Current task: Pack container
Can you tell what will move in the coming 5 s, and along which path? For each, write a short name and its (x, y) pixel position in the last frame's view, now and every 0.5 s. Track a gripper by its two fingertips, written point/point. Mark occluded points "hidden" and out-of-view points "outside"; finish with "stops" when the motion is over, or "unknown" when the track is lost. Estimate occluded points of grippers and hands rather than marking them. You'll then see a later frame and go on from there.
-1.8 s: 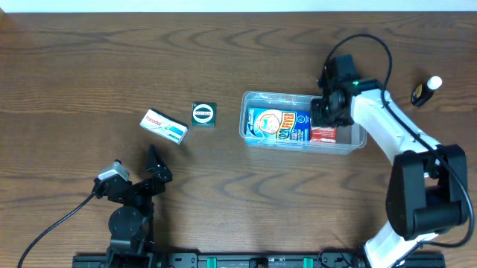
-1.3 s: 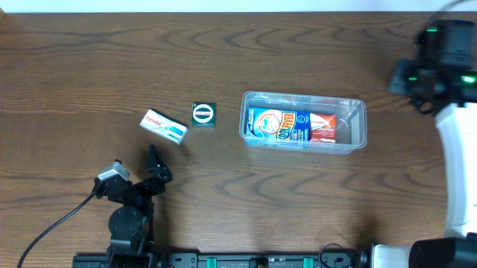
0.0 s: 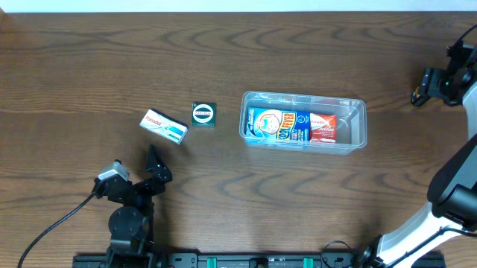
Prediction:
small dark bottle with white cap: (426, 92) (426, 92) (426, 92) (426, 91) (424, 91) (423, 91) (416, 87) (407, 83) (383, 93) (347, 113) (348, 125)
robot's right gripper: (423, 83)/(454, 89) (425, 78)/(448, 83) (419, 84)/(434, 87) (419, 84)/(435, 87) (420, 83)/(436, 86) (425, 80)/(436, 82) (430, 78)/(436, 79) (423, 66)/(429, 66) (383, 85)/(390, 86) (346, 98)/(353, 97) (351, 111)/(358, 111)

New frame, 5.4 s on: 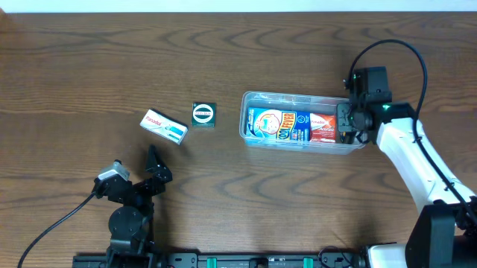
small dark bottle with white cap: (348, 129) (349, 127) (349, 124) (349, 125) (349, 126) (349, 124) (349, 124) (349, 123) (349, 121) (349, 118) (349, 115)
robot's right gripper: (347, 116)/(354, 116) (349, 108)/(356, 108) (348, 104)/(354, 104) (343, 105)/(355, 105) (342, 107)/(356, 107) (346, 88)/(369, 88) (354, 106)/(373, 105) (350, 146)/(350, 146) (341, 157)/(341, 157) (339, 151)/(339, 151) (334, 143)/(334, 143)

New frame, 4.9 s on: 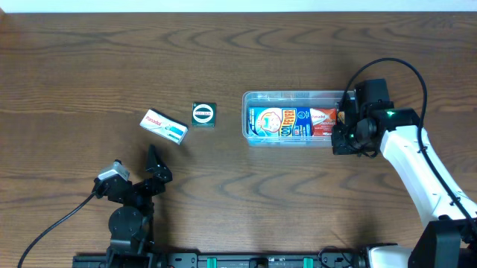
robot's left gripper: (118, 161)/(152, 147) (118, 161)/(152, 147) (118, 161)/(152, 147) (118, 161)/(152, 147) (118, 161)/(152, 147) (118, 161)/(152, 147) (118, 160)/(152, 147) (125, 157)/(158, 147) (97, 143)/(142, 131) (144, 113)/(184, 109) (144, 122)/(176, 102)
robot's right gripper: (338, 144)/(338, 144) (325, 129)/(325, 129) (371, 117)/(376, 116) (414, 115)/(464, 130) (431, 120)/(470, 144) (429, 120)/(464, 147) stops

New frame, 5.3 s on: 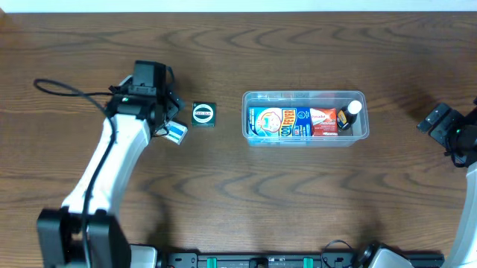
robot's left gripper: (143, 128)/(169, 104) (148, 137)/(170, 113) (150, 140)/(172, 117) (152, 138)/(169, 119) (154, 136)/(168, 122) (153, 135)/(168, 122) (152, 136)/(169, 121) (149, 133)/(174, 114) (148, 131)/(175, 113) (158, 124)/(182, 111) (154, 101)/(186, 92)

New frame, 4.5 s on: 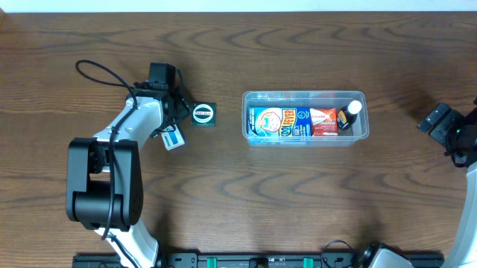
robot's left gripper: (158, 124)/(182, 111) (154, 101)/(186, 92) (183, 106)/(217, 107) (186, 112)/(218, 113) (188, 110)/(217, 112) (191, 116)/(215, 117) (193, 112)/(212, 113) (194, 89)/(217, 89) (240, 97)/(263, 99) (247, 112)/(268, 114) (250, 112)/(271, 114)

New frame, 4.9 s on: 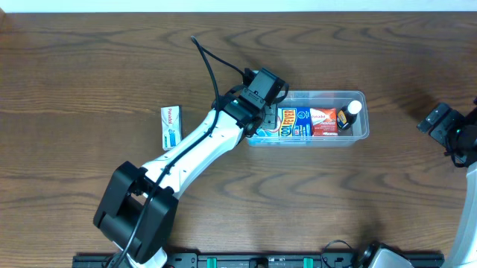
robot's left gripper: (249, 111)/(270, 113) (251, 113)/(272, 116) (251, 113)/(274, 116) (250, 113)/(275, 116) (263, 115)/(264, 115) (278, 99)/(279, 99) (288, 115)/(289, 115) (280, 116)/(281, 116) (281, 119)/(282, 119) (276, 115)/(277, 115) (273, 113)/(274, 113)

